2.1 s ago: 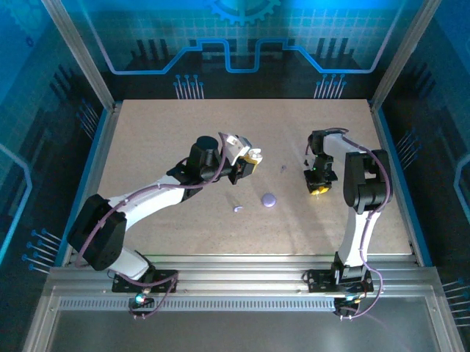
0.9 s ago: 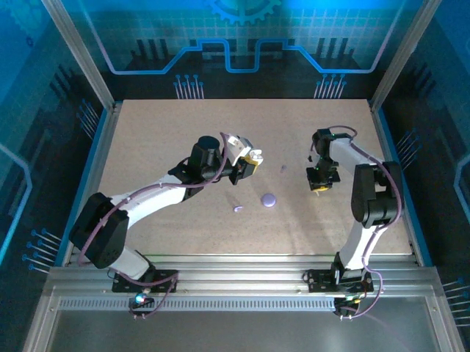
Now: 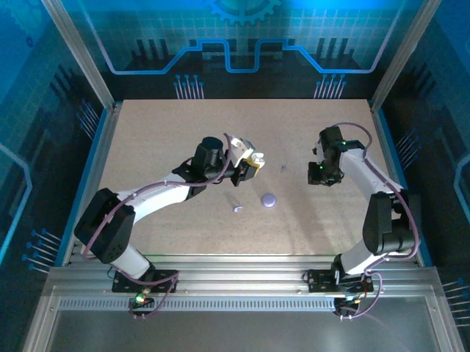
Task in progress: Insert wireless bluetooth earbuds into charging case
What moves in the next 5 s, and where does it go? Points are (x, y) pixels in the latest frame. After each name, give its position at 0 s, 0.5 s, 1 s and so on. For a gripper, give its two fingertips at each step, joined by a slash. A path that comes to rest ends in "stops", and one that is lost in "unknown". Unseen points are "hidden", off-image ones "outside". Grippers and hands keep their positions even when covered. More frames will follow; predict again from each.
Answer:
white charging case: (258, 159) (261, 160) (264, 161) (269, 162) (272, 161) (274, 158) (275, 156) stops
robot's left gripper: (257, 163)/(259, 167) (259, 164)/(262, 167) (263, 165)/(266, 169) (268, 165)/(270, 168) (271, 165)/(273, 168) (273, 161)/(276, 165) (275, 160)/(277, 163) stops
robot's right gripper: (316, 182)/(320, 182) (314, 178)/(318, 179) (312, 174)/(315, 175) (308, 171)/(311, 173) (301, 161)/(303, 162) (292, 155)/(295, 156) (286, 149)/(289, 151) (284, 148)/(287, 149) (285, 150)/(288, 151) stops

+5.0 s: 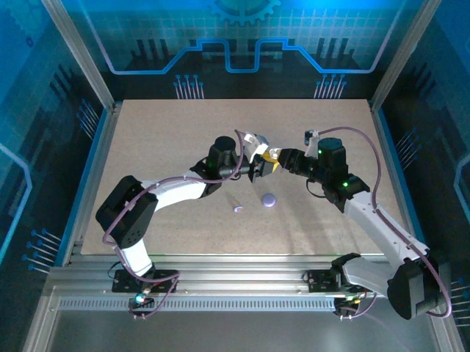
white charging case: (275, 155) (276, 153) (276, 153) (276, 155) (276, 160) (276, 161) (275, 161) (275, 160) (276, 161) (276, 164) (276, 165)
white earbud: hidden (280, 153) (279, 153) (279, 156) (280, 161) (280, 162) (279, 163) (279, 161) (278, 161) hidden hidden
robot's left gripper: (276, 158)/(278, 162) (276, 156)/(278, 160) (275, 156)/(277, 160) (275, 161)/(277, 165) (275, 163)/(277, 167) (275, 164)/(276, 169) stops
robot's right gripper: (283, 152)/(289, 154) (288, 151)/(295, 154) (296, 148)/(304, 149) (297, 154)/(306, 150) (294, 170)/(302, 158) (291, 172)/(298, 159) (287, 168)/(294, 154) (280, 169)/(285, 156) (278, 169)/(282, 157) (284, 167)/(287, 155) (283, 167)/(284, 157)

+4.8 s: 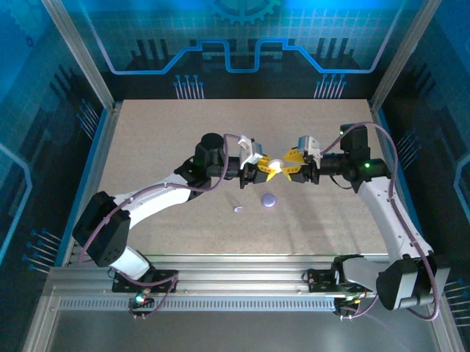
white charging case: (276, 165) (276, 166) (275, 167) (276, 168) (277, 170) (286, 170) (299, 171) (310, 171) (317, 173) (322, 178) (325, 181)
robot's left gripper: (276, 166)/(276, 171) (276, 168)/(276, 173) (276, 167)/(276, 173) (276, 168)/(276, 174) (275, 161)/(277, 180) (270, 157)/(275, 177) (264, 154)/(272, 173) (265, 153)/(273, 172) (268, 151)/(276, 170) (273, 151)/(280, 170) (277, 152)/(285, 170)
robot's right gripper: (284, 168)/(286, 158) (282, 169)/(283, 160) (281, 170)/(281, 161) (280, 169)/(280, 165) (282, 170)/(282, 167) (291, 169)/(292, 166) (306, 170)/(307, 168) (316, 170)/(318, 169) (322, 171)/(323, 170) (327, 176)/(328, 176) (329, 181)/(331, 180)

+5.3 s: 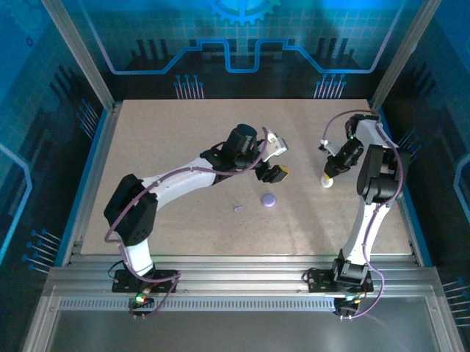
robot's left gripper: (281, 153)/(288, 171) (284, 155)/(291, 174) (285, 154)/(292, 173) (287, 154)/(294, 173) (287, 154)/(294, 173) (287, 154)/(295, 172) (270, 154)/(282, 170) (209, 165)/(227, 168) (191, 169)/(209, 167) (191, 168)/(208, 164) (186, 168)/(204, 163)
robot's right gripper: (331, 179)/(333, 179) (333, 179)/(336, 178) (334, 177)/(339, 176) (335, 174)/(342, 172) (334, 174)/(343, 172) (333, 173)/(343, 171) (309, 164)/(322, 161) (277, 189)/(292, 188) (270, 196)/(287, 200) (268, 196)/(283, 206) (266, 194)/(279, 206)

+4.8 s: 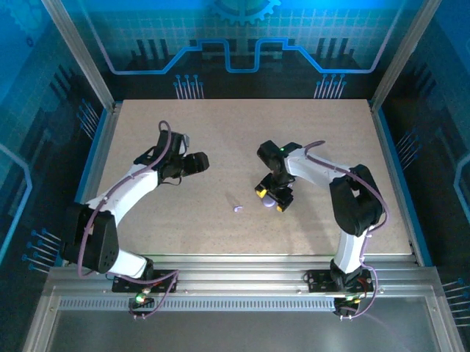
robot's left gripper: (188, 167)/(205, 164) (184, 167)/(201, 162) (183, 167)/(200, 162) (183, 168)/(200, 163) (189, 169)/(204, 165) (218, 169)/(228, 176) (239, 168)/(245, 179) (242, 163)/(249, 176) (241, 158)/(248, 169) (244, 161)/(248, 166) (245, 162)/(247, 166)
robot's right gripper: (267, 196)/(281, 207) (264, 193)/(276, 204) (265, 195)/(275, 205) (267, 197)/(275, 206) (273, 195)/(281, 203) (271, 170)/(280, 177) (260, 157)/(268, 162) (249, 155)/(256, 160) (245, 160)/(251, 165) (242, 159)/(249, 164) (247, 159)/(259, 162)

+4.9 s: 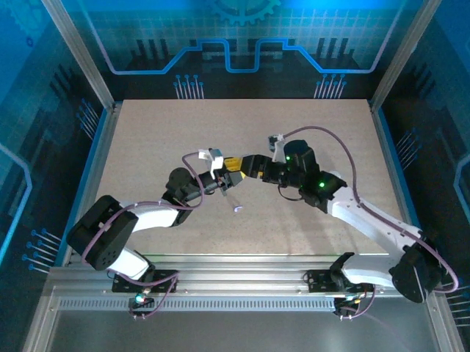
purple charging case: hidden (248, 166) (248, 173) (248, 173) (247, 174) (247, 176) (248, 184) (249, 193) (245, 196) stops
robot's left gripper: (245, 162)/(247, 166) (247, 166)/(248, 170) (247, 173)/(248, 178) (247, 174)/(247, 179) (247, 174)/(247, 179) (246, 171)/(247, 182) (242, 173)/(245, 193) (243, 189)/(244, 209) (247, 190)/(247, 206) stops
robot's right gripper: (244, 160)/(256, 165) (264, 170)/(278, 158) (264, 180)/(271, 161) (255, 180)/(258, 163) (253, 176)/(253, 166) (253, 173)/(253, 168) (259, 184)/(259, 180) (256, 191)/(255, 187) (252, 195)/(251, 191) stops

